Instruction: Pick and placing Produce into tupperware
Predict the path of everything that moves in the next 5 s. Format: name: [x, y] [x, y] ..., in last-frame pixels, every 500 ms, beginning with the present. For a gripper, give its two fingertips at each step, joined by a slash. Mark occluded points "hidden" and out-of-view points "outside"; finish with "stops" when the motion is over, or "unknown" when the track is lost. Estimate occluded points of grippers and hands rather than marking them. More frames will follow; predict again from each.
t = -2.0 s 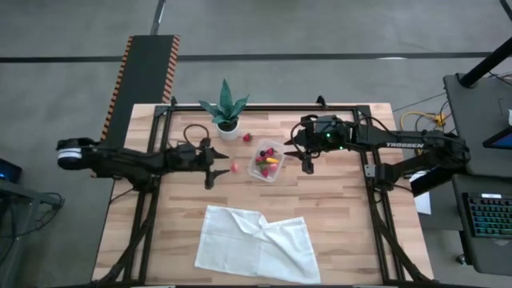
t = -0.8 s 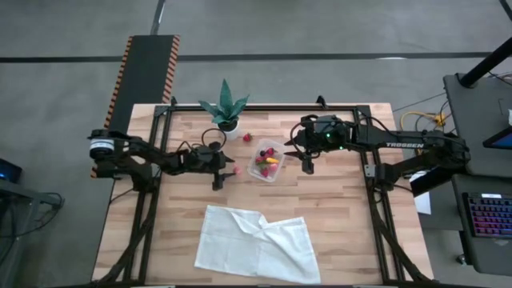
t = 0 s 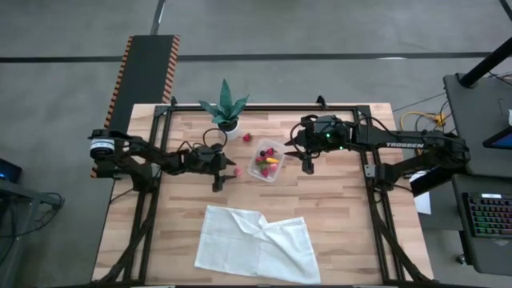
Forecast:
pink toy fruit: [238, 171] [238, 171] [237, 171] [237, 171] [236, 172] [242, 169] [249, 165] [255, 164] [258, 165] [261, 166] [263, 167]
robot's left gripper: [237, 165]/[238, 176] [239, 165]/[240, 176] [242, 167]/[242, 178] [242, 168]/[242, 178] [241, 169]/[241, 178] [241, 172]/[241, 175] [246, 163]/[246, 167] [262, 162]/[262, 166] [266, 166]/[266, 170] stops

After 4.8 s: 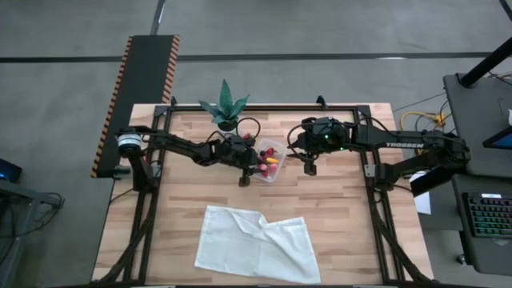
robot's left gripper: [266, 166]/[266, 171] [267, 166]/[267, 171] [267, 166]/[267, 171] [268, 164]/[267, 173] [264, 147]/[264, 157] [252, 130]/[254, 139] stops

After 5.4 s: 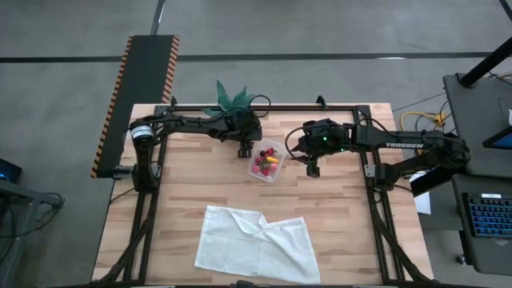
robot's left gripper: [253, 132]/[253, 141] [254, 134]/[254, 143] [253, 135]/[253, 142] [253, 139]/[253, 139] [252, 139]/[252, 139] [250, 141]/[250, 141] [249, 141]/[249, 141] [251, 141]/[251, 141] [266, 152]/[266, 152] [271, 161]/[271, 161] [272, 163]/[272, 163]

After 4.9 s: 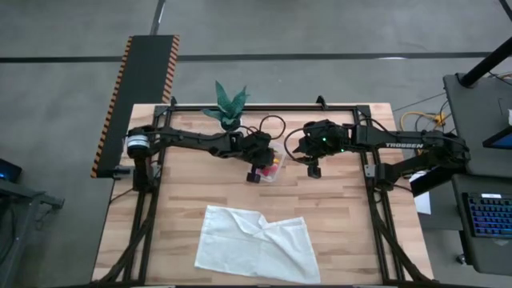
robot's left gripper: [272, 164]/[272, 164] [273, 165]/[273, 165] [275, 161]/[273, 169] [259, 144]/[256, 157] [189, 145]/[187, 159] [185, 148]/[184, 161] [189, 151]/[189, 163] [191, 151]/[191, 163] [194, 152]/[194, 165] [194, 149]/[194, 161] [197, 167]/[197, 167]
robot's right gripper: [294, 159]/[293, 153] [294, 160]/[294, 153] [293, 159]/[293, 153] [308, 158]/[306, 151] [363, 159]/[361, 152] [344, 166]/[343, 158] [344, 155]/[344, 148] [326, 166]/[326, 159] [322, 163]/[322, 157] [321, 163]/[321, 161] [321, 162]/[321, 162]

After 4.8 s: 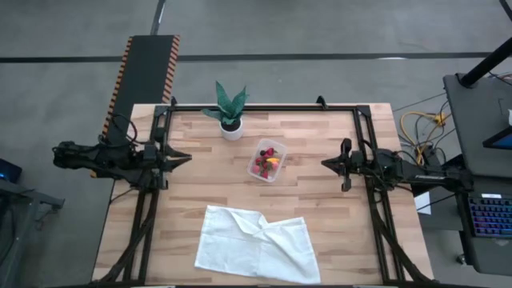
robot's left gripper: [195, 157]/[195, 159] [200, 170]/[200, 170] stops

